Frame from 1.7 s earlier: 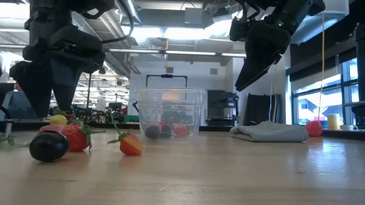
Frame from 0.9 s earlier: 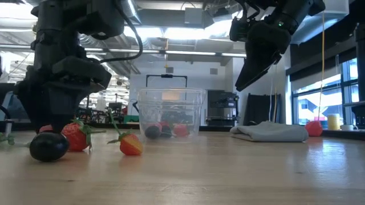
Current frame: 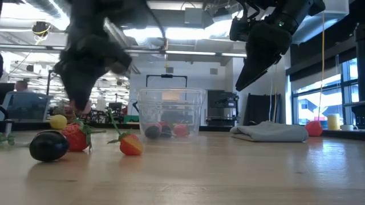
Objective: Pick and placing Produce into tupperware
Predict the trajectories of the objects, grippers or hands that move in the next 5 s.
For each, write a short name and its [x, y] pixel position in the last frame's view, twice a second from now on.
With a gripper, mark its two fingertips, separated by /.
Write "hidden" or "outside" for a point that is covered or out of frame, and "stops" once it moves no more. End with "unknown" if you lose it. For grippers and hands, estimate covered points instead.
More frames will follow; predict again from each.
pink round fruit: [80, 106] [116, 104] [153, 102] [177, 111] [183, 131] stops
large red strawberry: [76, 137] [76, 137] [76, 137] [76, 137] [76, 137] [76, 137] [76, 137] [76, 137] [76, 137] [77, 137] [92, 120]
robot's left gripper: [80, 110]/[83, 110] [169, 63]/[173, 59] [172, 89]/[177, 86] [170, 88]/[180, 83] [132, 45]/[138, 32] [94, 57]/[84, 41] [88, 79]/[76, 62] [91, 106]/[77, 96] [89, 124]/[70, 118] [90, 140]/[73, 141] [86, 146]/[75, 148]

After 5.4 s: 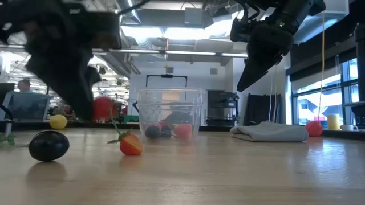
large red strawberry: [103, 108] [142, 104] [181, 127] [208, 142] [207, 142] [206, 143] [199, 116] [188, 79] [180, 53] [176, 89] [172, 115]
robot's left gripper: [94, 118]/[91, 116] [121, 61]/[121, 61] [123, 57]/[123, 57] [111, 54]/[111, 54] [107, 56]/[107, 56] [85, 62]/[85, 62] [84, 61]/[83, 61] [84, 63]/[84, 63] [83, 65]/[82, 64] [85, 66]/[80, 63] [91, 70]/[72, 58]
robot's right gripper: [238, 89]/[238, 92] [238, 89]/[238, 92] [247, 85]/[241, 93] [229, 38]/[224, 65] [206, 30]/[202, 62] [176, 105]/[176, 118] [202, 160]/[199, 153] [194, 144]/[194, 143] [169, 53]/[173, 58] [174, 83]/[181, 85] [166, 73]/[174, 79]

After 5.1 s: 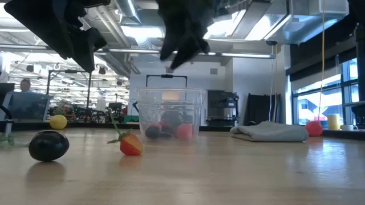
robot's left gripper: [92, 70]/[72, 57] [104, 61]/[88, 46] [134, 51]/[129, 36] [156, 67]/[148, 53] [149, 100]/[134, 91] [155, 119]/[139, 115] [147, 130]/[131, 129] [143, 143]/[128, 144] [143, 145]/[130, 145] [144, 153]/[131, 156] [137, 161]/[127, 163]
robot's right gripper: [162, 62]/[172, 70] [208, 14]/[212, 29] [260, 29]/[257, 43] [288, 82]/[279, 90] [290, 90]/[279, 97] stops

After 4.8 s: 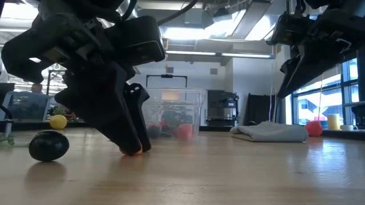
small red-orange strawberry: [131, 144] [131, 144] [103, 103] [132, 114] [161, 126] [173, 131] stops
dark purple oval fruit: [49, 146] [49, 146] [49, 146] [49, 146] [49, 146] [49, 146] [49, 146] [49, 146] [49, 146] [51, 146] [59, 145]
robot's left gripper: [142, 157]/[130, 160] [133, 163]/[125, 165] [119, 109]/[110, 103] [162, 73]/[163, 69] [167, 92]/[171, 87] [161, 47]/[160, 35] [105, 50]/[85, 23] [65, 108]/[36, 83] [74, 129]/[43, 126] [74, 142]/[45, 143] [69, 158]/[45, 164]
robot's right gripper: [289, 91]/[279, 98] [289, 91]/[279, 98] [288, 91]/[279, 98] [287, 90]/[278, 97] [286, 90]/[277, 97] [287, 90]/[278, 97] [283, 90]/[276, 97] [278, 90]/[272, 97] stops

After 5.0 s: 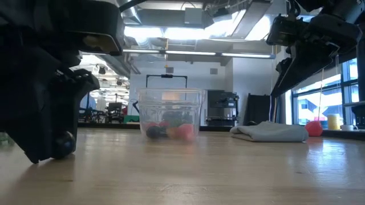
dark purple oval fruit: [58, 145] [73, 143] [98, 142] [97, 142] [96, 142] [130, 89] [162, 60] [179, 92] [183, 121] stops
robot's left gripper: [69, 158]/[44, 164] [66, 160]/[55, 163] [69, 160]/[68, 160] [73, 158]/[73, 158] [69, 155]/[69, 155] [99, 102]/[99, 102] [164, 62]/[164, 62] [176, 80]/[176, 80] [183, 63]/[191, 49] [140, 26]/[143, 7] [117, 30]/[117, 15]
robot's right gripper: [280, 91]/[272, 97] [280, 91]/[272, 97] [280, 91]/[272, 97] [280, 91]/[272, 97] [280, 91]/[272, 97] [281, 92]/[273, 98] [280, 92]/[273, 98] [278, 91]/[273, 98] [270, 75]/[264, 85] outside/[235, 19] outside

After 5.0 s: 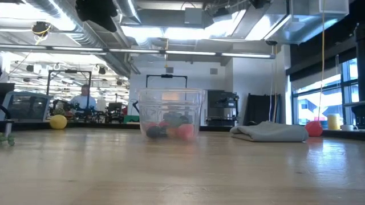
yellow lemon: hidden hidden hidden hidden hidden hidden hidden hidden [218, 24] [204, 57] [187, 99]
robot's left gripper: [116, 30]/[116, 15] [106, 31]/[103, 18] [100, 37]/[96, 25] [101, 37]/[96, 28] [104, 37]/[100, 29] stops
robot's right gripper: outside outside outside outside outside outside outside outside [247, 23]/[248, 37] [168, 95]/[176, 97] [175, 105]/[185, 105]

